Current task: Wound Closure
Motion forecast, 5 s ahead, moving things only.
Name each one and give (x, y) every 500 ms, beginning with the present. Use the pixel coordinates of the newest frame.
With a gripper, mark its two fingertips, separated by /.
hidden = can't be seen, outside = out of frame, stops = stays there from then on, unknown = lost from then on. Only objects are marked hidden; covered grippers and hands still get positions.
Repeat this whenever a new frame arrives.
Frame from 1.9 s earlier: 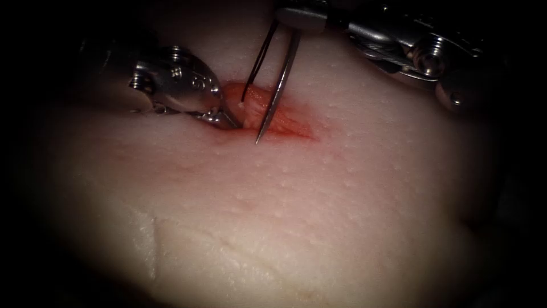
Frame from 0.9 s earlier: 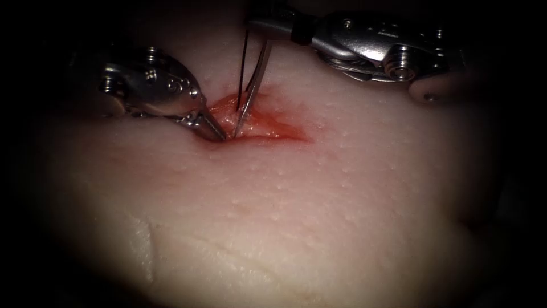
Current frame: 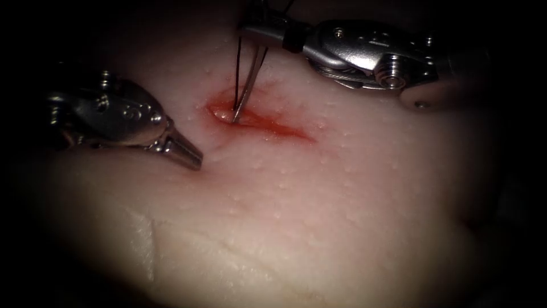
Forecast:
left gripper: (203, 159)/(198, 169) (202, 167)/(197, 177) (204, 166)/(200, 176) (206, 164)/(202, 174) (208, 164)/(204, 175) (208, 165)/(204, 175) (207, 166)/(203, 176) (205, 167)/(201, 177) (204, 168)/(200, 178) stops
right gripper: (242, 23)/(238, 32) (244, 17)/(240, 26) (256, 14)/(252, 22) (250, 17)/(247, 26) (244, 18)/(241, 27) (240, 17)/(237, 26) (239, 17)/(235, 25) (238, 18)/(235, 26) stops

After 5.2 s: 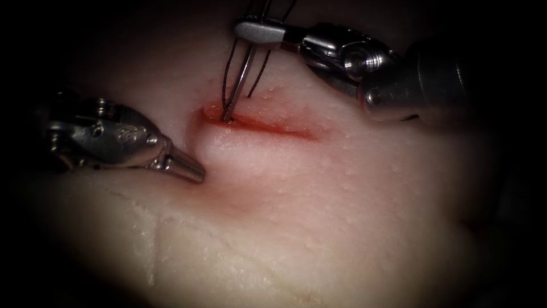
curved suture needle: (246, 62) (240, 75) (233, 88) (229, 101) (233, 107) (237, 114) (240, 114) (242, 110) (244, 108) (240, 114) (235, 125)
black suture thread: (247, 54) (245, 52) (244, 51) (243, 50) (246, 51) (249, 53) (251, 54) (252, 56) (251, 59) (247, 60) (242, 66)
left gripper: (205, 173)/(201, 182) (207, 171)/(202, 180) (208, 169)/(203, 178) (208, 166)/(203, 176) (203, 161)/(199, 174) (198, 157)/(195, 172) (202, 146)/(197, 170) (213, 132)/(203, 167) (221, 125)/(209, 167) (221, 146)/(213, 174) (218, 165)/(211, 186)
right gripper: (238, 22)/(235, 30) (229, 38)/(227, 46) (221, 53)/(219, 61) (217, 66)/(216, 74) (232, 66)/(235, 76) (246, 67)/(254, 77) (255, 72)/(263, 83) (261, 81)/(266, 90) (265, 89)/(268, 97) (264, 91)/(268, 98) (265, 93)/(268, 100)

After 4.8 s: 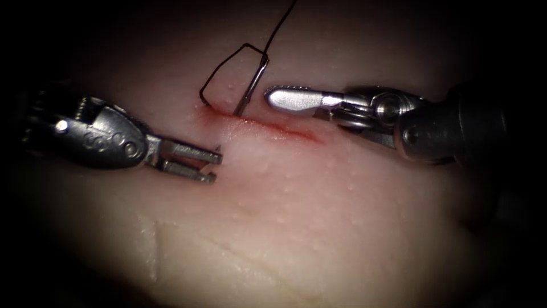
curved suture needle: (238, 117) (221, 141) (216, 151) (207, 149) (195, 148) (189, 148) (184, 149) (176, 144) (168, 73) (165, 17) hidden
black suture thread: (244, 62) (240, 74) (241, 75) (243, 80) (244, 81) (244, 82) (244, 83) (246, 85) (244, 74) (239, 65) (236, 65)
left gripper: (221, 159)/(215, 179) (209, 173)/(200, 193) (208, 160)/(199, 181) (199, 152)/(188, 173) (184, 150)/(172, 171) (180, 149)/(168, 171) (176, 148)/(163, 172) (166, 142)/(152, 166) (150, 69)/(139, 92) (140, 13)/(133, 34) outside
right gripper: (264, 92)/(268, 99) (266, 98)/(269, 105) (264, 106)/(266, 125) (251, 114)/(251, 151) (241, 121)/(236, 165) (235, 125)/(231, 170) (229, 129)/(227, 175) (226, 131)/(224, 177) (225, 132)/(223, 176) (224, 131)/(221, 173) (217, 127)/(214, 162)

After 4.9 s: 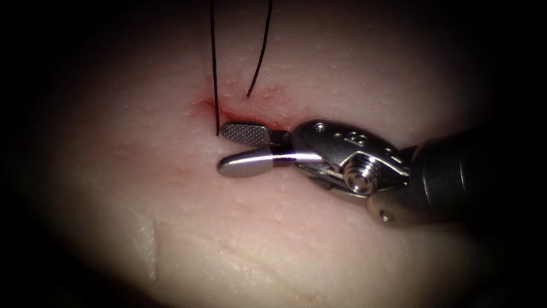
curved suture needle: hidden hidden (143, 21) (161, 75) (111, 53) hidden (97, 43) (109, 48) (126, 54) (132, 56) (134, 59)
black suture thread: (236, 65) (238, 65) (237, 70) (212, 109) (181, 114) (172, 108) (170, 99) (178, 112) (190, 142) (192, 159) (192, 154)
left gripper: outside outside (114, 26)/(110, 45) (122, 95)/(120, 121) (73, 66)/(71, 86) (39, 43)/(36, 62) (66, 52)/(64, 71) (79, 59)/(78, 79) (96, 66)/(97, 87) (103, 68)/(104, 90) (106, 71)/(107, 93)
right gripper: (221, 129)/(218, 169) (202, 117)/(199, 136) (206, 144)/(204, 153) (153, 205)/(151, 217) (193, 161)/(192, 234) (225, 121)/(221, 179) (209, 135)/(207, 145) (199, 176)/(198, 187) (178, 257)/(178, 266) (176, 264)/(174, 307) (241, 177)/(234, 260)

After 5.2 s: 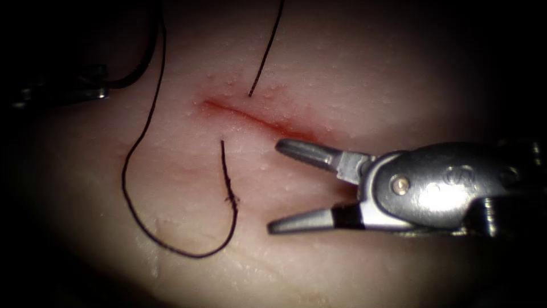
curved suture needle: (134, 59) (127, 64) (126, 68) (128, 72) (131, 77) (132, 85) (130, 90) (126, 93) (126, 91) (128, 83) (130, 77)
black suture thread: (192, 153) (191, 157) (193, 134) (198, 160) (188, 173) (188, 175) (189, 176) (188, 161) (187, 144) (194, 161) (200, 175)
left gripper: (106, 71)/(108, 94) (97, 78)/(98, 100) (95, 81)/(97, 103) (97, 86)/(99, 108) (101, 92)/(103, 115) (102, 101)/(103, 124) (98, 107)/(99, 130) (93, 109)/(93, 132) (92, 107)/(92, 131) (94, 99)/(94, 123) (96, 94)/(96, 118)
right gripper: (276, 145)/(268, 228) (219, 125)/(212, 189) (206, 174)/(204, 185) (185, 271)/(185, 285) outside (288, 149)/(283, 228) (249, 136)/(243, 207) (215, 137)/(210, 180) (222, 158)/(220, 169) outside outside

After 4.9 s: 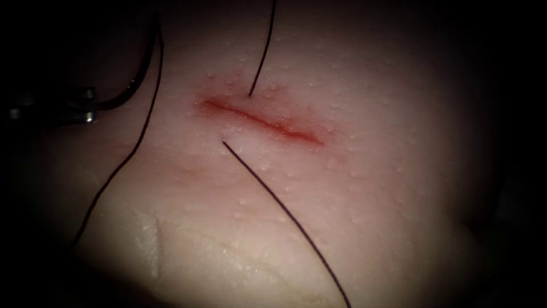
curved suture needle: (130, 77) (129, 78) (129, 80) (128, 84) (126, 87) (125, 88) (124, 88) (124, 89) (124, 91) (109, 86) (98, 82)
black suture thread: (200, 175) (201, 175) (203, 175) (203, 176) (204, 177) (205, 177) (212, 174) (218, 175) (206, 176) (193, 173) (185, 171)
left gripper: (96, 93)/(96, 117) (95, 96)/(95, 120) (95, 98)/(96, 122) (93, 103)/(94, 127) (90, 107)/(91, 131) (89, 108)/(90, 132) (87, 108)/(88, 132) (87, 109)/(88, 133) (88, 113)/(89, 136) (71, 107)/(73, 131) (59, 103)/(61, 127)
right gripper: outside outside (356, 147)/(347, 247) (296, 112)/(288, 193) (261, 97)/(255, 165) (252, 115)/(247, 174) (233, 134)/(230, 164) (232, 158)/(231, 169) (279, 226)/(278, 238) outside outside

